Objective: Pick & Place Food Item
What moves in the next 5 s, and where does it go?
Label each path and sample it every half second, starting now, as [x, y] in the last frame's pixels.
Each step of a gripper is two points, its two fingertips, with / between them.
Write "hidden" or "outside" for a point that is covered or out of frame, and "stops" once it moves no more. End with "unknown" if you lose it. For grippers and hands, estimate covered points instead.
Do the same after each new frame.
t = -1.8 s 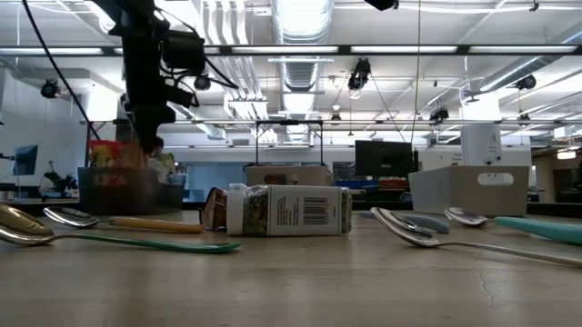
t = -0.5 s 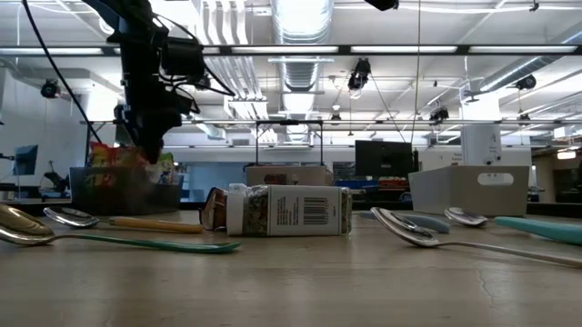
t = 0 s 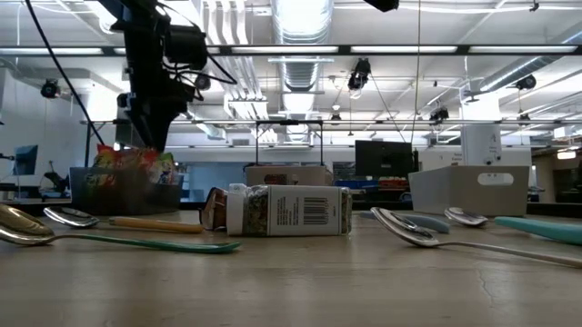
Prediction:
wooden-handled spoon: [122, 222] [122, 222] [122, 222] [122, 222] [122, 222] [122, 222] [113, 222] [131, 187] [181, 97] [226, 22] [242, 5]
robot's left gripper: [149, 145]/[160, 150] [169, 127]/[174, 116] [185, 103]/[156, 88] [130, 175]/[95, 165] [137, 191]/[116, 189] [125, 218]/[99, 222] [123, 234]/[104, 238] [127, 214]/[125, 214] [197, 91]/[198, 87] [252, 29]/[253, 24] [258, 10]/[259, 5]
robot's right gripper: outside outside outside outside outside outside outside outside outside outside [325, 9]/[301, 18]

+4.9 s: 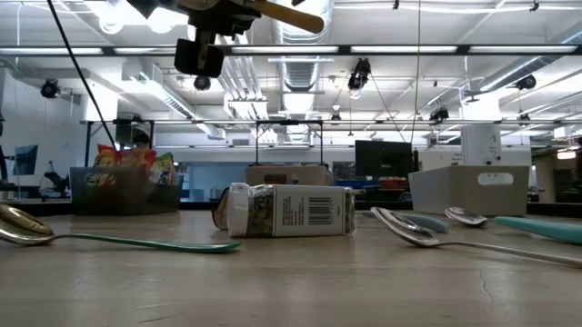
wooden-handled spoon: [241, 5] [246, 2] [255, 1] [258, 1] [277, 7] [300, 15] [373, 71] [414, 116] [452, 157] [458, 168] hidden
robot's left gripper: [259, 11]/[260, 6] [257, 6]/[258, 1] outside outside outside outside outside outside outside stops
robot's right gripper: outside/[296, 6] [312, 11]/[287, 18] [306, 19]/[290, 22] [299, 20]/[298, 21] [305, 11]/[303, 12] [335, 26]/[334, 28] [387, 76]/[388, 77] [438, 143]/[439, 144] [468, 164]/[469, 164] [479, 180]/[480, 180] [482, 194]/[483, 194]

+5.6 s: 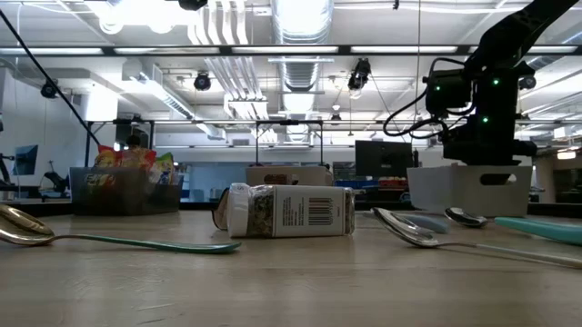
silver spoon with thick teal handle: [522, 225] [522, 225] [522, 225] [522, 225] [522, 225] [522, 225] [522, 225] [522, 225] [520, 225] [513, 210] [479, 128]
robot's right gripper: [486, 201]/[490, 200] [484, 202]/[492, 200] [469, 193]/[480, 191] [465, 176]/[474, 175] [467, 112]/[482, 118] [481, 101]/[502, 112] [489, 146]/[517, 150] [483, 202]/[512, 202] [486, 228]/[501, 229] [499, 228]/[502, 228] [442, 126]/[444, 128]

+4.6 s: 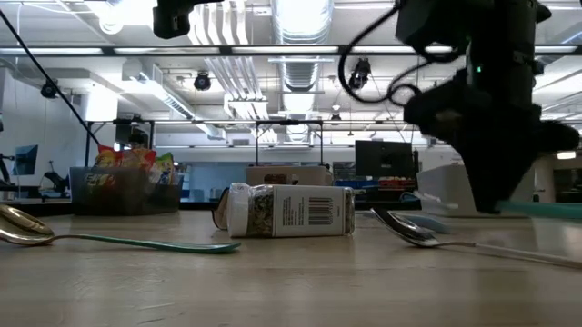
silver spoon with thick teal handle: [511, 206] [471, 108] [467, 125] [464, 141] [466, 167] hidden hidden hidden hidden hidden hidden
light gray plastic basket: [476, 191] [476, 191] [476, 191] [476, 191] [476, 191] [481, 191] [489, 190] stops
robot's left gripper: outside [227, 0]/outside [226, 2]/outside [225, 8]/outside [219, 18]/outside [218, 22]/outside [218, 22]/outside [218, 22]/outside [218, 22]/outside [217, 22]/outside [217, 28]/outside
robot's right gripper: [489, 215]/[492, 215] [442, 111]/[445, 112] [451, 106]/[453, 106] [450, 136]/[452, 136] [453, 169]/[454, 169] [470, 189]/[472, 189] [481, 199]/[483, 199] [478, 199]/[483, 199] [473, 200]/[486, 199] [467, 190]/[486, 191] [436, 127]/[451, 136]

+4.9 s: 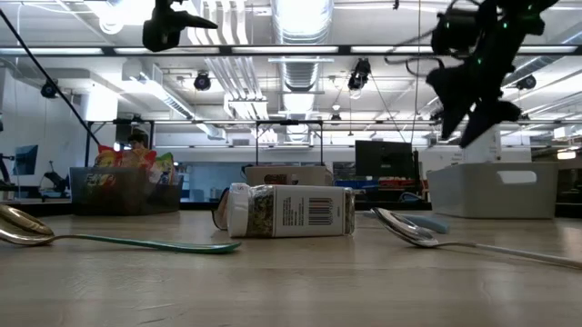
utensil with gray-blue handle: [393, 219] [393, 219] [393, 219] [393, 219] [393, 219] [396, 216] [406, 185] [417, 118] [460, 126] [482, 146] [488, 165]
robot's left gripper: [217, 27]/outside [216, 31]/outside [205, 41]/[216, 5] [198, 48]/[209, 14] [195, 52]/[205, 18] [195, 52]/[205, 18] [194, 52]/[205, 18] [195, 53]/[205, 20] [192, 57]/[202, 24] stops
robot's right gripper: [445, 141]/[462, 149] [397, 94]/[407, 103] [378, 155]/[385, 159] [363, 187]/[370, 190] [373, 224]/[379, 221] [377, 232]/[378, 232] [389, 183]/[389, 183] [395, 112]/[397, 113] [452, 132]/[454, 132] [474, 147]/[476, 148] [477, 173]/[478, 173]

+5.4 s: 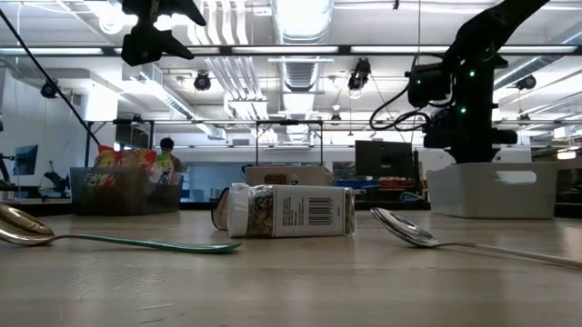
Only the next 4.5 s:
robot's right gripper: [469, 187]/[471, 187] [478, 199]/[479, 199] [475, 200]/[479, 199] [464, 188]/[478, 187] [461, 110]/[463, 121] [511, 31]/[499, 56] outside/[573, 53] outside/[552, 32] outside outside

